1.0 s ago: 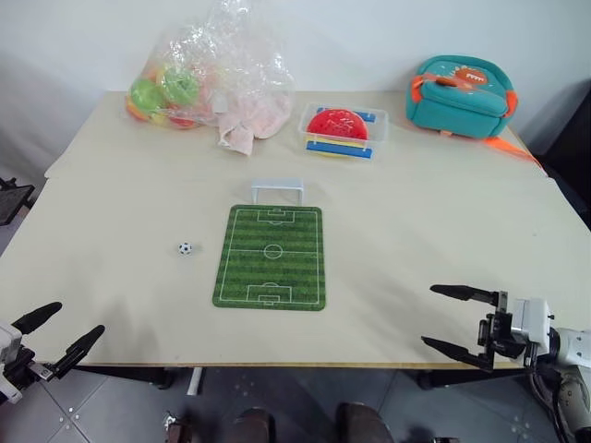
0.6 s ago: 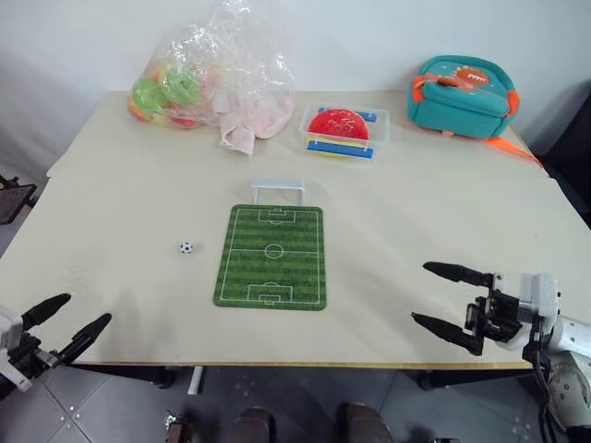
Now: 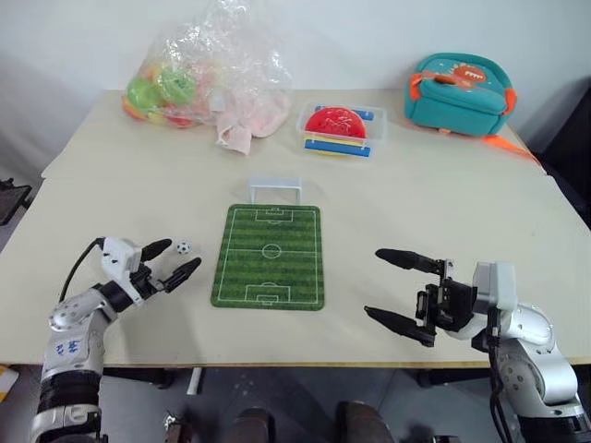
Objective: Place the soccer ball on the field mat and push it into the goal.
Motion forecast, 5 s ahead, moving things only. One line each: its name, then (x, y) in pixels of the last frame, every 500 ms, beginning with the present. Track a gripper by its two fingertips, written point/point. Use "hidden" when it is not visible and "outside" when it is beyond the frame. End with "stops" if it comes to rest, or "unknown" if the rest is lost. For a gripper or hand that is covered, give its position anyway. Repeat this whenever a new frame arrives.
small soccer ball: (185, 248) (185, 248) (187, 243) (270, 291) (273, 290) (274, 289) (276, 287) (276, 287) (276, 287) (271, 239) (260, 197)
left gripper: (172, 241)/(201, 259) (180, 240)/(200, 253) (189, 237)/(199, 245) (274, 282)/(276, 298) (278, 281)/(280, 296) (250, 276)/(253, 296) (217, 269)/(221, 294) (250, 287)/(253, 303) (284, 305)/(285, 312) (285, 262)/(288, 268) (272, 252)/(274, 258)
right gripper: (375, 253)/(364, 307) (373, 252)/(360, 305) (376, 252)/(361, 304) (392, 289)/(389, 345) (391, 299)/(387, 355) (390, 300)/(386, 355) (390, 301)/(385, 355) (392, 290)/(384, 341) (393, 280)/(383, 328) (397, 254)/(373, 292) (399, 232)/(366, 263)

